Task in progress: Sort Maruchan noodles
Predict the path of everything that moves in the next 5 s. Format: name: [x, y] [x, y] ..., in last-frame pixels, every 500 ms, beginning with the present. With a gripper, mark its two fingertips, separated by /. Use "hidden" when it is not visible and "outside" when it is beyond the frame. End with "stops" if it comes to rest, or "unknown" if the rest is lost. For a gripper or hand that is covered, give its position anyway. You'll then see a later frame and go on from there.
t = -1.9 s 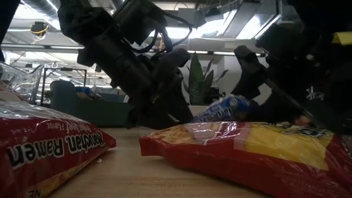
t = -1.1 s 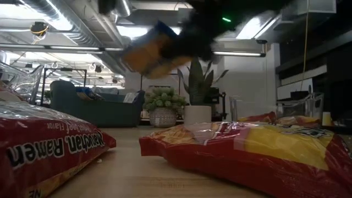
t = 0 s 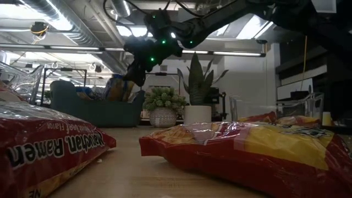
blue ramen packet: [118, 91] [124, 97] [124, 97] [123, 99] [124, 98] [124, 98] [124, 98] [124, 98] [124, 98] [124, 98] hidden
red and yellow ramen packet: [256, 155] [256, 155] [256, 155] [256, 155] [256, 155] [256, 155] [256, 155] [256, 155] [249, 153] [240, 149] [231, 145]
robot's left gripper: outside outside outside outside outside outside [172, 81]/[177, 53] [199, 108]/[209, 80] [184, 143]/[194, 133] [181, 134]/[191, 122] [163, 135]/[171, 127]
robot's right gripper: [124, 77]/[128, 69] [127, 68]/[132, 60] [121, 82]/[124, 79] [111, 88]/[116, 86] [146, 45]/[146, 44] outside outside outside outside/[350, 24] outside/[309, 65] outside/[307, 65]

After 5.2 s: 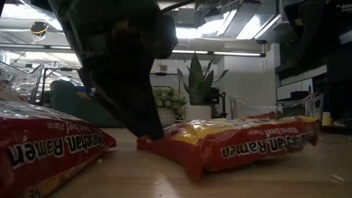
red and yellow ramen packet: [228, 145] [229, 142] [220, 130] [211, 117] [216, 93] [247, 71] [263, 89] [256, 102] [255, 110] [255, 116] [255, 116]
robot's left gripper: [152, 140]/[158, 136] [153, 153]/[161, 149] [154, 162]/[164, 154] [163, 142]/[172, 129] [151, 25]/[156, 5] outside outside outside outside outside [38, 90]/[33, 65]
robot's right gripper: outside/[299, 62] [330, 95]/[257, 77] [266, 155]/[225, 121] [236, 126]/[223, 111] [230, 92]/[226, 85] [254, 64]/[254, 59] [262, 88]/[263, 84] [255, 96]/[257, 93] [252, 97]/[257, 91] [254, 86]/[257, 86] [254, 84]/[255, 84]

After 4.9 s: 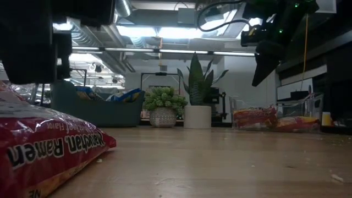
red and yellow ramen packet: [40, 146] [45, 144] [72, 138] [100, 133] [117, 129] [119, 129] [121, 128] [119, 129] [117, 129] [122, 129] [127, 128]
clear plastic bin: [17, 99] [10, 100] stops
robot's left gripper: [40, 70]/[31, 34] [44, 116]/[45, 105] [136, 115]/[141, 111] [172, 65]/[177, 58] [124, 76]/[128, 70] [92, 111]/[94, 109] [91, 122]/[93, 122] [103, 90]/[106, 87] [83, 106]/[85, 105] [62, 143]/[65, 142] [73, 145]/[76, 145]
robot's right gripper: [254, 84]/[255, 84] [254, 84]/[255, 83] [249, 81]/[251, 82] [243, 77]/[245, 80] [234, 72]/[231, 79] [238, 64]/[235, 72] [245, 53]/[237, 63] [227, 74]/[222, 81] [224, 70]/[219, 77] [234, 62]/[221, 68] [205, 94]/[193, 88]

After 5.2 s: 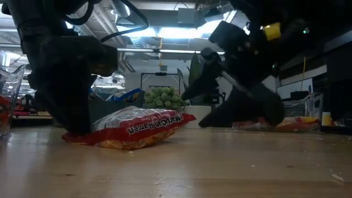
red and yellow ramen packet: [129, 128] [131, 128] [130, 119] [161, 97] [231, 76] [267, 80] [294, 92] [295, 106] stops
robot's left gripper: [76, 145]/[79, 145] [80, 145]/[83, 145] [95, 134]/[97, 131] [123, 43]/[126, 33] [121, 6]/outside [118, 3]/outside outside outside outside outside outside
robot's right gripper: [199, 118]/[184, 95] [163, 138]/[146, 103] [152, 132]/[145, 113] [167, 99]/[166, 93] [242, 78]/[242, 73] [278, 68]/[280, 63] [298, 91]/[299, 86] [295, 105]/[300, 96] [274, 85]/[282, 82] [267, 9]/[270, 19] [265, 34]/[264, 50]

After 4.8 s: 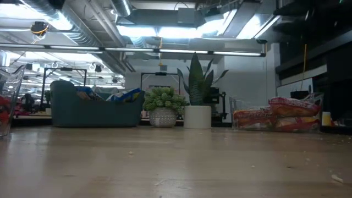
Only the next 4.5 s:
robot's left gripper: outside [62, 13]/[54, 3] [59, 17]/[50, 7] [59, 23]/[49, 15] stops
robot's right gripper: [273, 12]/[273, 26] [264, 60]/[264, 75] [269, 68]/[266, 80] [269, 72]/[265, 79] stops

